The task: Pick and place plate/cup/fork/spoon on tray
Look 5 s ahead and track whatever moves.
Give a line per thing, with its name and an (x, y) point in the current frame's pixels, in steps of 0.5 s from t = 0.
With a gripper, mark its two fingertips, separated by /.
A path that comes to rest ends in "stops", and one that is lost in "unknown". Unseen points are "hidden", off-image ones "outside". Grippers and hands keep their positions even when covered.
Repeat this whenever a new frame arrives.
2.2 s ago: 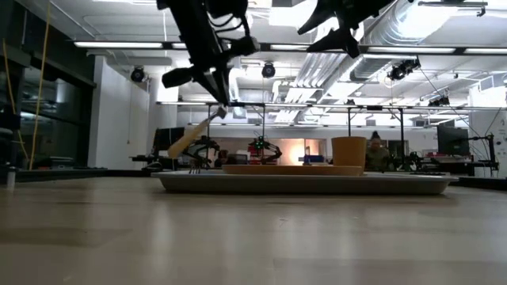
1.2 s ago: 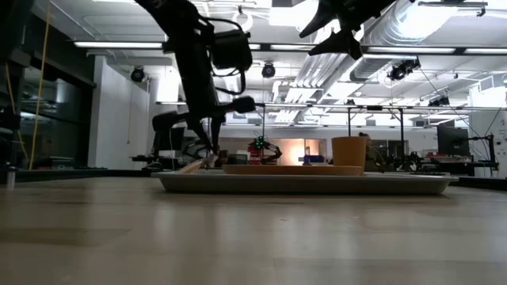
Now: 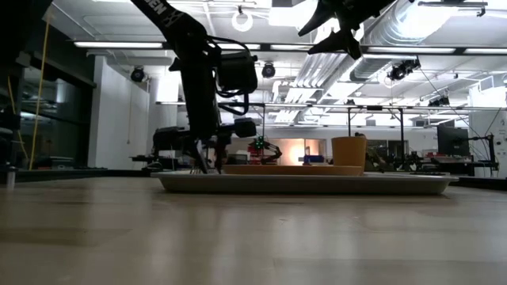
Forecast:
robot's left gripper: (208, 174)/(218, 172) (207, 170)/(223, 168) (201, 137)/(214, 136) (233, 30)/(240, 20) outside outside outside outside outside outside outside
robot's right gripper: (300, 37)/(308, 53) (300, 37)/(308, 53) (300, 37)/(308, 53) (300, 37)/(308, 53) (300, 38)/(308, 53) (300, 37)/(306, 51) outside/(293, 8) outside outside outside outside

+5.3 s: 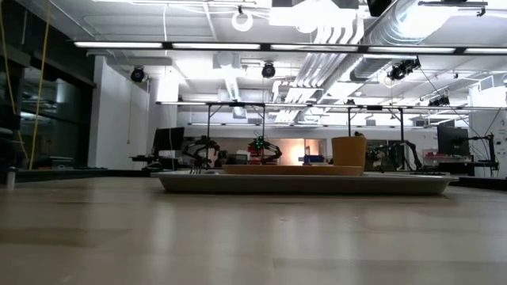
robot's left gripper: outside outside (115, 9)/(115, 9) (116, 36)/(116, 36) (116, 51)/(116, 51) stops
robot's right gripper: outside outside outside outside outside (389, 45)/(389, 45) (387, 84)/(387, 84) stops

